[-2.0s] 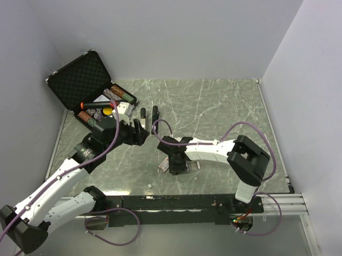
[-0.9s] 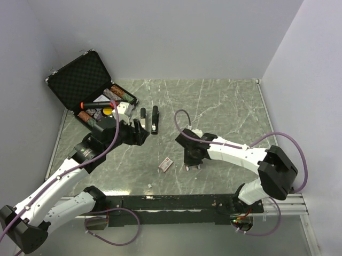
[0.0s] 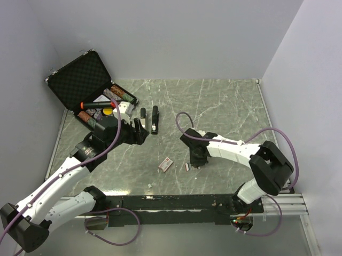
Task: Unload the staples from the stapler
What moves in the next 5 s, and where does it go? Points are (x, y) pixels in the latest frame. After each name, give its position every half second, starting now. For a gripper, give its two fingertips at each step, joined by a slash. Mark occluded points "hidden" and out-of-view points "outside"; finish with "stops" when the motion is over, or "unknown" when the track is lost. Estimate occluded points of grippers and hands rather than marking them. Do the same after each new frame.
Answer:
robot's left gripper: (135, 129)/(148, 132) (134, 129)/(147, 131) (134, 128)/(147, 131) (134, 128)/(147, 131) (132, 127)/(145, 130) (117, 122)/(131, 123) (100, 123)/(115, 120) stops
robot's right gripper: (195, 165)/(197, 165) (194, 164)/(195, 164) (192, 164)/(195, 164) (191, 162)/(195, 161) (174, 167)/(180, 166) (152, 183)/(158, 179) (149, 186)/(155, 182) (147, 188)/(153, 184) (148, 189)/(153, 184) (147, 188)/(152, 184) (150, 185)/(152, 184)

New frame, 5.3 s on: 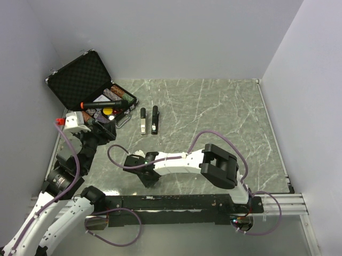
robot's left gripper: (99, 123)/(114, 120) (100, 123)/(115, 120) (101, 123)/(116, 119) (102, 122)/(117, 119) (102, 122)/(117, 118) (102, 122)/(117, 118) (102, 122)/(118, 118) (104, 121)/(119, 118) (120, 124)/(134, 123) (142, 143)/(151, 142) (149, 158)/(150, 157)
robot's right gripper: (151, 185)/(152, 184) (163, 176)/(165, 175) (187, 166)/(189, 166) (191, 164)/(192, 164) (191, 165)/(192, 165) (191, 167)/(192, 166) (190, 167)/(193, 166) (190, 165)/(194, 164) (194, 159)/(198, 158) (200, 161)/(204, 161) (198, 161)/(202, 161)

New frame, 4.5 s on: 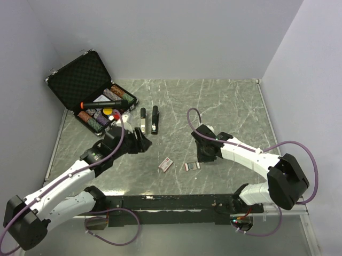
staple box inner tray: (192, 166) (192, 166) (192, 166) (192, 166) (192, 166) (191, 165) (188, 162) (184, 156) (180, 155) (178, 156) (178, 158)
small silver staple strip: (191, 167) (191, 167) (191, 167) (191, 167) (191, 167) (190, 166) (187, 162) (182, 157) (178, 156) (177, 156) (177, 158)
robot's left gripper: (142, 143)/(151, 142) (149, 158)/(150, 157) (155, 162)/(155, 162) (157, 166)/(157, 166) (158, 166)/(158, 166) (159, 170)/(159, 170) stops
robot's right gripper: (200, 161)/(204, 161) (198, 161)/(202, 161) (198, 164)/(202, 164) (198, 164)/(201, 164) (198, 164)/(199, 164) (199, 164)/(199, 164) (196, 161)/(196, 161) (190, 154)/(190, 154) (186, 154)/(186, 154) (184, 155)/(184, 155) (184, 156)/(184, 156)

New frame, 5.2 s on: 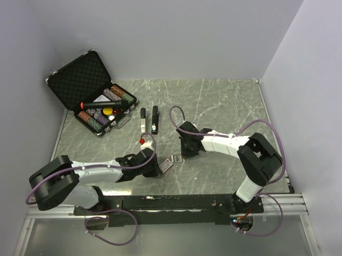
red and white staple box sleeve: (166, 165) (169, 167) (172, 170) stops
staple box inner tray: (177, 158) (183, 163) (185, 166) (187, 168) stops
small silver staple strip: (177, 159) (182, 163) (184, 166) (186, 168) stops
robot's right gripper: (184, 157)/(184, 157) (189, 162)/(189, 162) (192, 164)/(192, 164) (192, 166)/(192, 166) (196, 169)/(196, 169) (197, 170)/(197, 170) (195, 169)/(195, 169) stops

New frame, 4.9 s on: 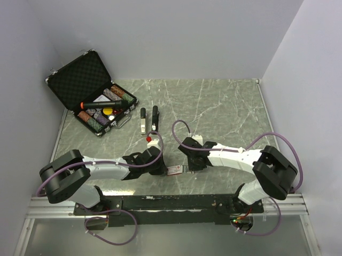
staple box inner tray: (187, 169) (189, 171) (189, 171) (190, 171) (190, 172) (191, 172) (191, 172) (190, 171) (187, 171) (182, 171) (180, 170)
robot's right gripper: (193, 169)/(193, 169) (195, 171)/(195, 171) (195, 172)/(195, 172) (196, 172)/(196, 172) (197, 172)/(197, 172) (198, 172)/(198, 172) (197, 172)/(197, 172) (196, 172)/(196, 172) (192, 171)/(192, 171) (186, 170)/(186, 170) (186, 170)/(186, 170)

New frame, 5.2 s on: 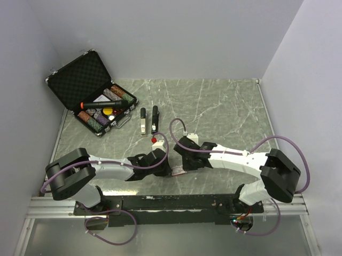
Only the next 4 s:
robot's left gripper: (171, 171)/(171, 171) (171, 172)/(171, 172) (172, 172)/(172, 172) (172, 172)/(172, 172) (172, 172)/(172, 172) (171, 172)/(171, 172) (152, 168)/(162, 169) (144, 149)/(163, 151) (141, 136)/(161, 138)
robot's right gripper: (186, 168)/(187, 168) (192, 167)/(194, 167) (193, 170)/(193, 170) (188, 171)/(188, 171) (187, 172)/(187, 172) (190, 170)/(190, 170) (190, 157)/(201, 156) (187, 142)/(206, 140) (188, 129)/(207, 127)

